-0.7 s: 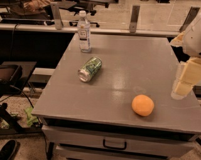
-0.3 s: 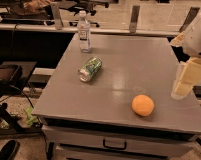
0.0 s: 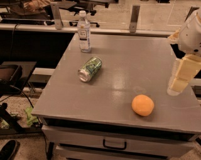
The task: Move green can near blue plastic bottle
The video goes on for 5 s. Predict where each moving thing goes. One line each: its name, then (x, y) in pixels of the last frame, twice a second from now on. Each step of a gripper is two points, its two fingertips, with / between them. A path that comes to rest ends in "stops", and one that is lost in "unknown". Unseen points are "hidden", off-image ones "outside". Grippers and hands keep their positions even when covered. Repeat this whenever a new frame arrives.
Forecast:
robot gripper with cream fingers: (172, 94)/(166, 42) (161, 87)/(153, 40) (151, 81)/(139, 38) (140, 76)/(125, 36) (130, 70)/(111, 34) (121, 67)/(98, 35) (114, 68)/(86, 39) (110, 71)/(81, 45) (108, 72)/(81, 51) (105, 72)/(86, 57) (104, 69)/(92, 59)

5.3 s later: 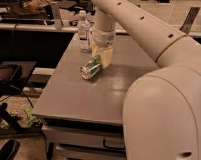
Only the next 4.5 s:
green soda can: (93, 67) (96, 61) (98, 56) (100, 52) (98, 49) (96, 50) (95, 50) (95, 51) (94, 52) (94, 53)
robot gripper with cream fingers: (105, 67)/(94, 57) (107, 63)/(98, 54) (109, 59)/(103, 50) (110, 56)/(106, 47) (108, 55)/(106, 46) (105, 55)/(104, 46) (103, 56)/(103, 47) (102, 56)/(102, 47) (101, 58)/(101, 48) (100, 60)/(101, 47)

